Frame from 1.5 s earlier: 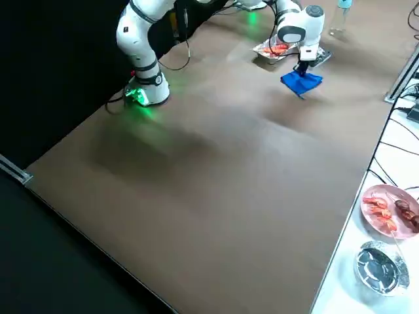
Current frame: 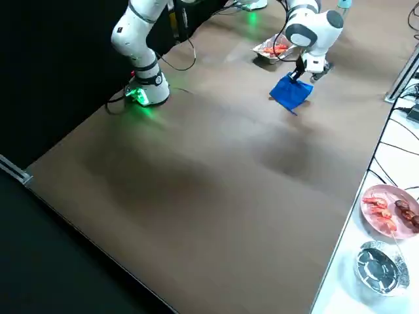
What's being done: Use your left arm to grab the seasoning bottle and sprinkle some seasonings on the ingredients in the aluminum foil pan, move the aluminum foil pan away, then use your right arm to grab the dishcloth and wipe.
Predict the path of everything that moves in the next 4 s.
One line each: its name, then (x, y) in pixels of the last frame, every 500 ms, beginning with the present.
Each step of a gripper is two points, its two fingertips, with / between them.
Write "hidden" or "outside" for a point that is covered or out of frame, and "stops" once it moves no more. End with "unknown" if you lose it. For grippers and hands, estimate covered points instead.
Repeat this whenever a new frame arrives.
blue dishcloth: (291, 92) (282, 109) (274, 125) (272, 129) (270, 134) (268, 137) stops
robot gripper: (291, 80)/(294, 81) (282, 97)/(285, 99) (274, 115)/(277, 116) (271, 119)/(274, 121) (268, 123)/(272, 125) (268, 125)/(271, 127) (267, 127)/(270, 128) (267, 124)/(271, 126) (269, 118)/(272, 120)

